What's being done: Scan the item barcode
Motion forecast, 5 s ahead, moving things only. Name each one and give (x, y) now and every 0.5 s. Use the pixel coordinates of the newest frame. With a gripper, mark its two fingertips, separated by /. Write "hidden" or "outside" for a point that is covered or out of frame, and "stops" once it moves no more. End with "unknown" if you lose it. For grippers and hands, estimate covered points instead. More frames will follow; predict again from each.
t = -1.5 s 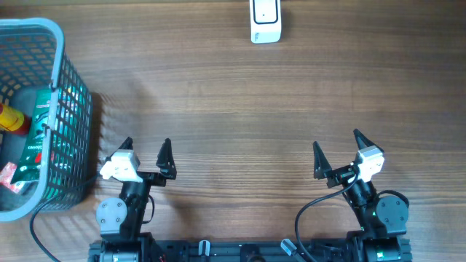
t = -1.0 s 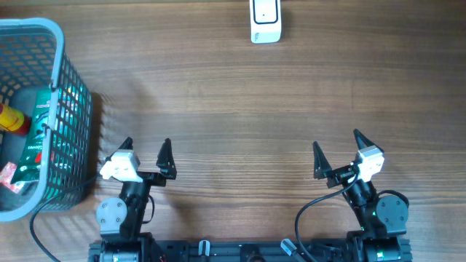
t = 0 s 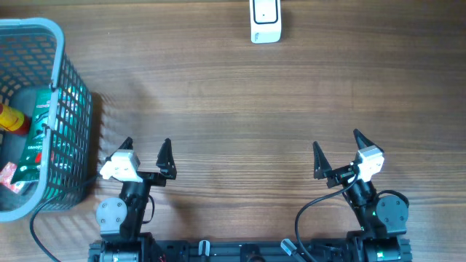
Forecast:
grey plastic basket: (38, 119) (38, 119) (38, 119) (38, 118) (38, 118) (38, 117) (38, 117) (39, 111) (40, 108) stops
green 3M gloves packet: (39, 136) (39, 136) (39, 136) (39, 136) (39, 136) (39, 136) (39, 136) (37, 108) (36, 85) (59, 87) (149, 143)
small red and white tissue pack: (12, 178) (12, 178) (12, 178) (12, 178) (12, 178) (12, 178) hidden hidden (22, 170) (22, 170) hidden
robot's left gripper: (130, 138)/(166, 140) (134, 138)/(170, 141) (118, 112)/(159, 115) (44, 79)/(78, 48) (0, 179)/outside (11, 198)/(6, 159) (26, 190)/(28, 154) (50, 132)/(50, 132) outside (50, 118)/(50, 118) (120, 145)/(120, 145)

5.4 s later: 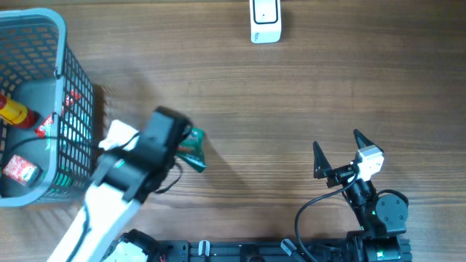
green 3M gloves packet: (181, 147) (194, 136) (208, 126) stops
small jar with green lid: (61, 179) hidden hidden (61, 179) hidden hidden hidden hidden hidden (185, 80) (257, 123)
robot's left gripper: (161, 141)/(161, 141) (187, 158)/(195, 142) (136, 99)/(167, 63) outside (55, 175)/(31, 153) (74, 195)/(52, 177) (66, 189)/(49, 164) (67, 192)/(56, 173) outside (167, 85)/(186, 61) (246, 117)/(268, 114)

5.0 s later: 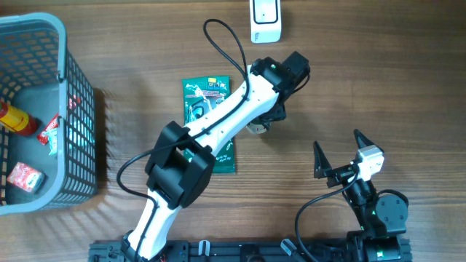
small jar with green lid: (257, 123) (245, 123) (237, 123) stops
small teal wipes packet: (68, 136) (68, 136) (68, 136) (68, 136) (68, 136) (67, 137) (64, 150) (49, 140) (34, 126) (55, 115) (222, 120)
robot's left gripper: (246, 117)/(268, 114) (230, 122)/(251, 114) (178, 72)/(216, 43) (5, 134)/outside (59, 168)/(54, 135) (65, 144)/(65, 142) (50, 153)/(47, 135) (74, 176)/(71, 143) (72, 167)/(71, 152) (21, 112)/(18, 91) (247, 82)/(262, 74)

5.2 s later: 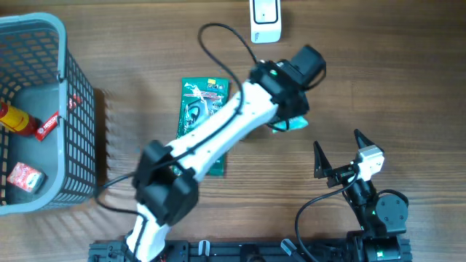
small teal wipes packet: (289, 122) (269, 133) (260, 135) stops
red sauce bottle with yellow label and green cap: (14, 118) (14, 118) (14, 118) (14, 118) (15, 119) (17, 119) (50, 92) (91, 58) (155, 43) (266, 92) (290, 117)
robot's left gripper: (280, 111)/(294, 107) (251, 129)/(278, 125) (210, 87)/(248, 71) (4, 134)/outside (29, 117)/outside (12, 118)/outside (15, 124)/(4, 117) outside (145, 58)/(141, 41) (262, 94)/(270, 83) (284, 101)/(300, 100)

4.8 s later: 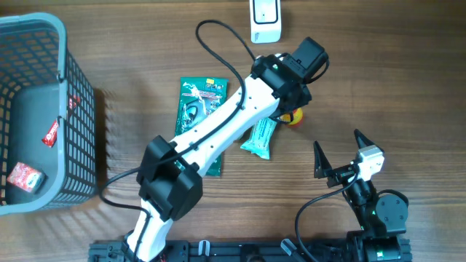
grey plastic basket: (41, 113) (41, 113) (41, 113) (41, 113) (38, 111) (36, 108) (34, 106) stops
red sauce bottle with yellow label and green cap: (291, 112) (289, 124) stops
red Nescafe stick sachet: (60, 121) (60, 121) (60, 121) (60, 121) (58, 119) (54, 118) (50, 116) (50, 116) (50, 116) (55, 119) (7, 74)
small red and white tissue pack: (25, 178) (25, 178) hidden (25, 178) hidden hidden (17, 172) stops
robot's left gripper: (283, 104)/(296, 98) (285, 104)/(303, 106) (229, 41)/(276, 31) outside (48, 123)/(27, 100) (28, 118)/(19, 86) outside outside (22, 121)/(3, 91) (58, 130)/(51, 118) outside

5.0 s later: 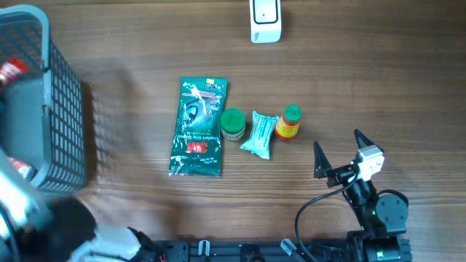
red Nescafe stick sachet: (7, 74) (188, 127) (256, 176) (253, 177) stops
small red and white tissue pack: (17, 169) (16, 171) (16, 171) hidden hidden (16, 171) (16, 171) (16, 171) hidden (55, 78) hidden
robot's left gripper: outside (147, 115)/(147, 115) (251, 174)/(251, 174) (212, 150)/(220, 127) (39, 93)/(40, 59) outside (4, 183)/(25, 155) (22, 176)/(28, 167) outside (81, 88)/(82, 88) (231, 140)/(231, 139)

